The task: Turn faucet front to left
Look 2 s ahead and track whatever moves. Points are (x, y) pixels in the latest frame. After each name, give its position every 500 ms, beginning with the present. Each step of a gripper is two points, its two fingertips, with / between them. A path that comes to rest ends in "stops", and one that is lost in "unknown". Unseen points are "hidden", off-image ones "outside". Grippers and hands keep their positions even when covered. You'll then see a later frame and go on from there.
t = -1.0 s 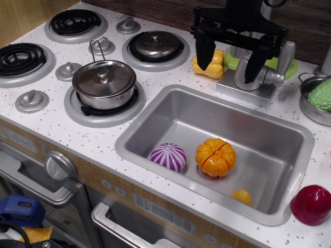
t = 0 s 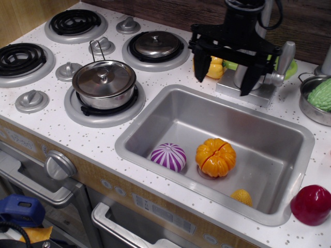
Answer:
silver faucet spout: (251, 30) (251, 30) (251, 30) (245, 27) (238, 24)
black robot gripper: (200, 82)/(243, 96) (248, 92)/(293, 103) (266, 80)/(312, 96) (247, 69)/(287, 85) (227, 58)/(262, 74)

